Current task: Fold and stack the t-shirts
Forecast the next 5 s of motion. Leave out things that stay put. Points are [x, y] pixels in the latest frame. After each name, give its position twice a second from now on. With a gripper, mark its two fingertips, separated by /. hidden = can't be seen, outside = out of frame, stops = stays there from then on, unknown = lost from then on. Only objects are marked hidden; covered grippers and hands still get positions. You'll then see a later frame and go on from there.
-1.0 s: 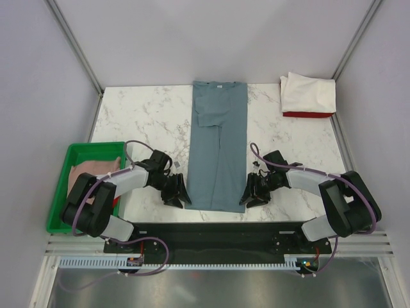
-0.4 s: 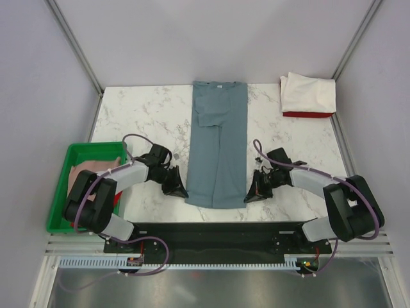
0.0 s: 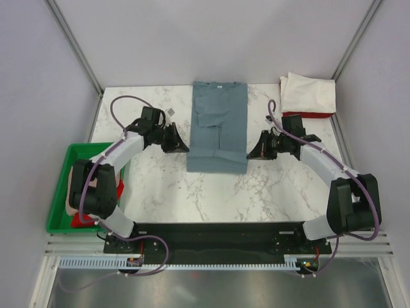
robot's left gripper: [188, 150]/[188, 150] [194, 127]/[194, 127] [192, 125]/[192, 125] [184, 123]/[192, 122] [184, 155]/[192, 151] [189, 160]/[195, 156] [191, 159]/[196, 155] [193, 158]/[193, 158] [189, 154]/[189, 154] [190, 150]/[190, 150] [201, 96]/[202, 96]
robot's right gripper: [248, 157]/[248, 157] [248, 131]/[248, 131] [246, 125]/[246, 125] [247, 123]/[253, 125] [249, 152]/[255, 157] [247, 154]/[252, 159] [243, 155]/[247, 160] [244, 159]/[244, 159] [249, 163]/[249, 163] [250, 160]/[250, 160] [252, 103]/[252, 103]

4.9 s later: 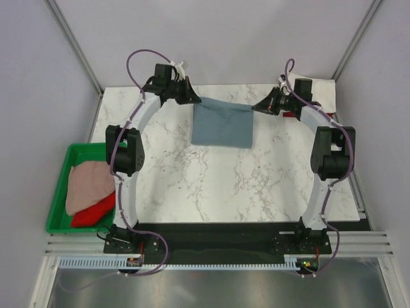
blue-gray t-shirt: [223, 123] [224, 120] [224, 119] [225, 120] [225, 121] [246, 109] [269, 100] [291, 90] [304, 86] [306, 89] [307, 90]
robot's left gripper: [200, 101]/[200, 101] [192, 104]/[199, 103] [202, 120]/[205, 120] [204, 134]/[207, 133] [204, 135]/[207, 134] [202, 130]/[205, 130] [204, 130]/[208, 130] [207, 131]/[211, 131] [209, 134]/[213, 135] [211, 134]/[215, 135] [204, 127]/[212, 130]
robot's right gripper: [253, 110]/[253, 110] [251, 104]/[255, 108] [249, 114]/[255, 119] [241, 116]/[246, 121] [236, 123]/[236, 123] [257, 103]/[257, 103] [280, 91]/[280, 91] [301, 81]/[301, 81] [317, 81]/[317, 81] [320, 80]/[322, 80] [316, 73]/[338, 68]

